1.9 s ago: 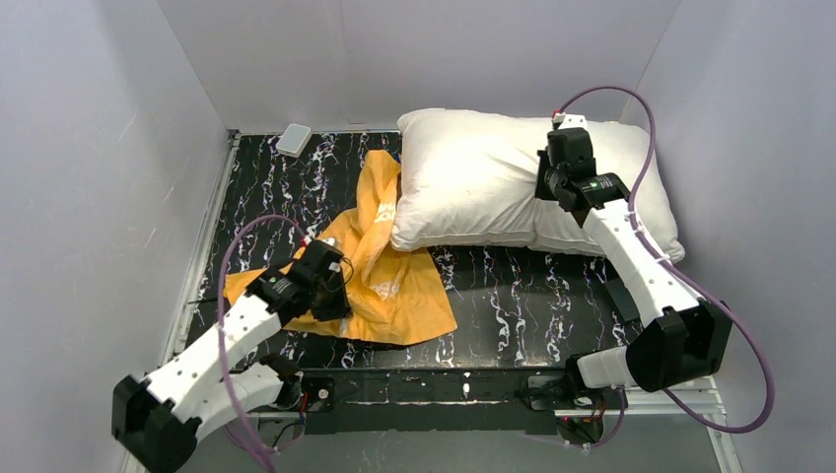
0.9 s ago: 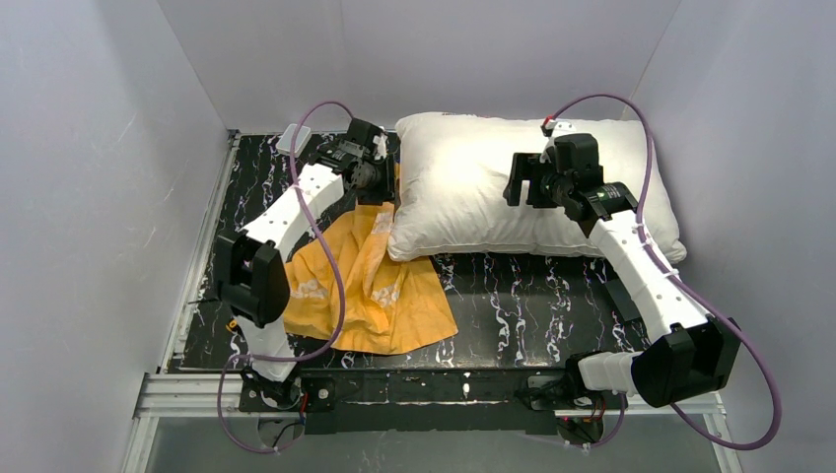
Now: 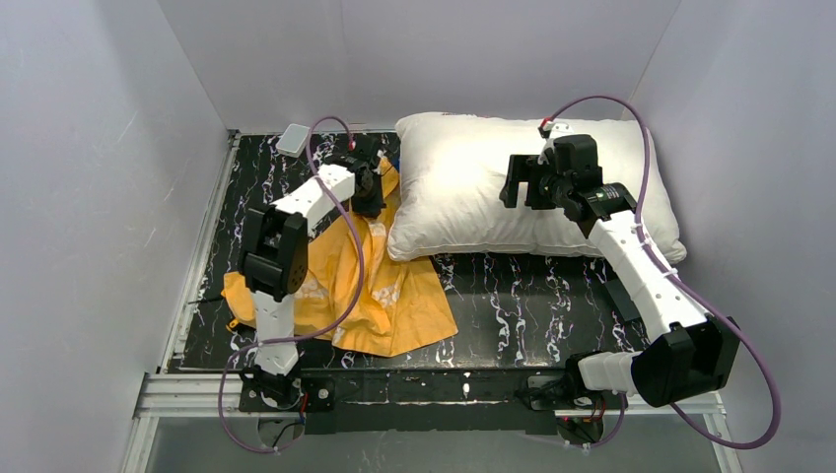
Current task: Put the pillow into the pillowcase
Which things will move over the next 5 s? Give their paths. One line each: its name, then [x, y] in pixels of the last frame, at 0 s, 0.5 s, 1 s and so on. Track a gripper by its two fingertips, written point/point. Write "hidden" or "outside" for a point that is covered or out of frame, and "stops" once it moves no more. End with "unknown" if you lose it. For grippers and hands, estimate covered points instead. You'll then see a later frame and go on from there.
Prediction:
white pillow: [533, 186] [533, 186] [533, 186] [532, 187] [530, 189] [529, 191] [525, 198] [522, 203] [525, 202] [530, 200] [537, 206]
orange pillowcase with blue lining: [359, 280] [358, 281] [357, 283] [356, 284] [356, 285] [356, 286] [354, 287] [353, 287] [353, 291] [353, 299] [353, 304]
left gripper: [367, 216]/[375, 213] [353, 239]/[352, 216] [339, 262]/[330, 219] [345, 260]/[338, 224] [354, 253]/[351, 229] [364, 246]/[364, 233] [374, 237]/[378, 233] [371, 242]/[375, 238] [373, 254]/[377, 249] [384, 265]/[390, 260] [393, 268]/[399, 262]
right gripper: [503, 205]/[512, 157] [469, 226]/[470, 178] [435, 248]/[428, 199] [441, 242]/[434, 203] [455, 232]/[448, 203] [468, 222]/[461, 203] [451, 252]/[445, 235] [427, 200]/[423, 162] [432, 145]/[429, 104] [452, 144]/[450, 123] [463, 153]/[460, 144]

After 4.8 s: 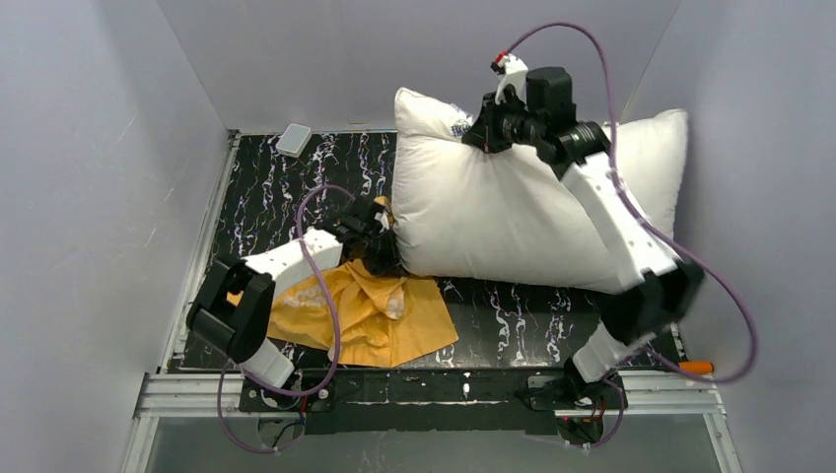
white pillow: [533, 199] [544, 221] [556, 243] [568, 266] [574, 281] [572, 282] [572, 282] [571, 279] [569, 271] [560, 264] [539, 270]
orange pillowcase with blue lining: [353, 304] [353, 303] [354, 302] [355, 300] [355, 299] [355, 299] [355, 298] [354, 294] [349, 284] [344, 279] [334, 285]
left gripper: [392, 273]/[398, 268] [394, 257]/[400, 251] [396, 240]/[401, 235] [397, 223]/[403, 218] [398, 215]/[404, 210] [399, 220]/[404, 214] [399, 220]/[405, 214] [392, 215]/[396, 210] [368, 202]/[372, 197] [347, 192]/[350, 187] [338, 191]/[341, 186]
right gripper: [465, 142]/[464, 136] [460, 174]/[451, 162] [454, 205]/[439, 188] [449, 236]/[426, 215] [444, 266]/[415, 243] [446, 285]/[413, 265] [456, 293]/[422, 271] [458, 282]/[429, 263] [446, 237]/[435, 226] [437, 206]/[437, 201] [415, 230]/[414, 225]

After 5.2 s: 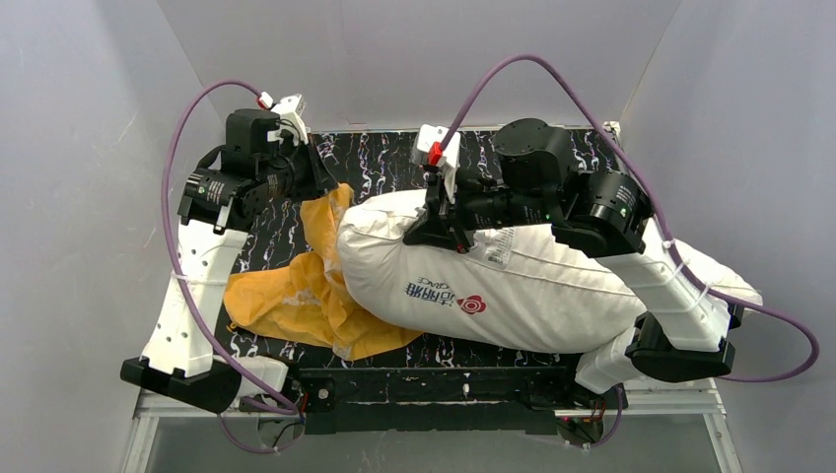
white pillow: [529, 273] [527, 267] [528, 261] [516, 263] [514, 246] [513, 244] [514, 261] [509, 263] [506, 267] [502, 273] [501, 272]
orange pillowcase with blue lining: [329, 287] [330, 285] [333, 282] [328, 276] [325, 257] [322, 247] [322, 251] [317, 263] [317, 259] [316, 253] [315, 242]
left gripper: [333, 191]/[337, 186] [325, 195]/[329, 190] [313, 201]/[316, 196] [323, 197]/[327, 191] [341, 195]/[344, 189] [352, 185]/[354, 180] [352, 167]/[355, 162] [359, 174]/[362, 170] [361, 170]/[364, 166] [364, 164]/[367, 160] [351, 171]/[353, 167]
right gripper: [405, 242]/[404, 236] [417, 225]/[416, 220] [440, 206]/[440, 200] [422, 218]/[421, 213] [414, 185]/[412, 180] [407, 181]/[405, 176] [402, 215]/[400, 210] [398, 217]/[397, 212] [387, 225]/[386, 220] [374, 234]/[373, 229] [374, 224]/[373, 219]

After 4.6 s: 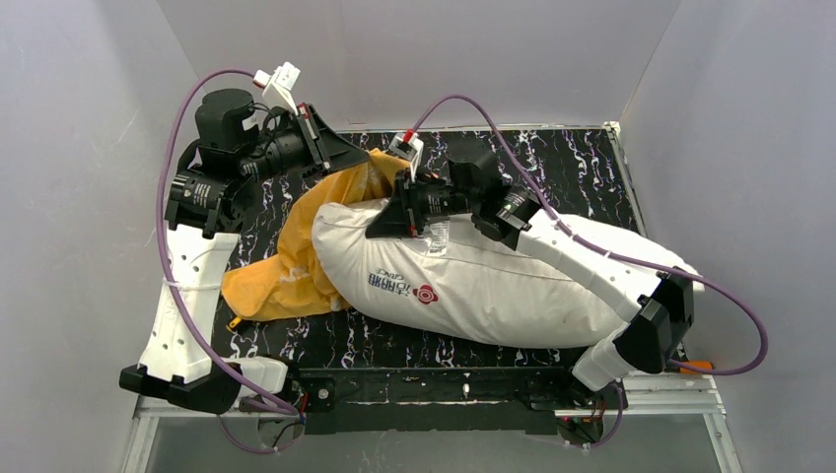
white pillow: [499, 277] [502, 270] [504, 264] [508, 268] [513, 265] [519, 227] [531, 213] [519, 214] [507, 217] [521, 225] [538, 230]
orange pillowcase with blue lining: [313, 247] [316, 240] [317, 235] [327, 236] [335, 231] [340, 200] [343, 197] [329, 207] [314, 216] [320, 234] [327, 255]
left gripper: [367, 159]/[370, 155] [345, 175]/[347, 171] [333, 187]/[335, 183] [350, 213]/[353, 208] [362, 220]/[364, 215] [345, 133]/[348, 129] [342, 127]/[345, 123] [350, 113]/[352, 109] [353, 100]/[356, 96] [361, 123]/[347, 96] [384, 145]/[347, 89]
right gripper: [367, 236]/[366, 231] [377, 220]/[376, 215] [383, 209]/[382, 204] [386, 215]/[385, 209] [395, 210]/[394, 204] [428, 151]/[427, 146] [445, 125]/[444, 120] [422, 129]/[420, 124] [400, 138]/[399, 133] [429, 148]/[428, 143] [461, 149]/[460, 144]

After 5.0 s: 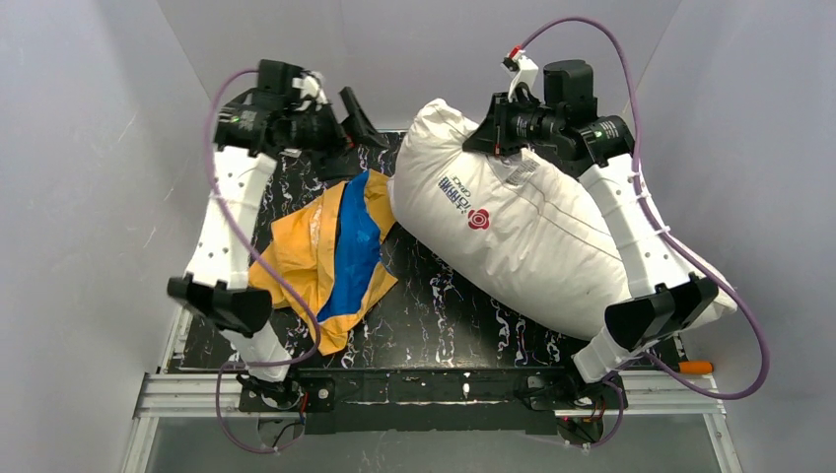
white pillow: [539, 230] [556, 193] [572, 181] [587, 182] stops
orange pillowcase with blue lining: [328, 256] [329, 256] [329, 256] [329, 256] [324, 257] [320, 259] [322, 259] [324, 248] [326, 237] [328, 226] [330, 215]
left gripper: [385, 146]/[347, 89] [349, 230]/[332, 184] [332, 257]/[333, 225] [324, 254]/[342, 238] [325, 224]/[325, 191] [328, 202]/[303, 147] [325, 217]/[299, 163] [325, 202]/[304, 156] [325, 184]/[310, 149] [324, 167]/[315, 142] [324, 150]/[321, 134]
right gripper: [464, 149]/[462, 144] [505, 114]/[519, 71] [490, 143]/[495, 98] [447, 205]/[430, 179] [401, 250]/[384, 228] [378, 257]/[366, 233] [388, 231]/[366, 210] [397, 206]/[377, 186] [406, 181]/[389, 161] [415, 155]/[401, 137] [424, 130]/[412, 112]

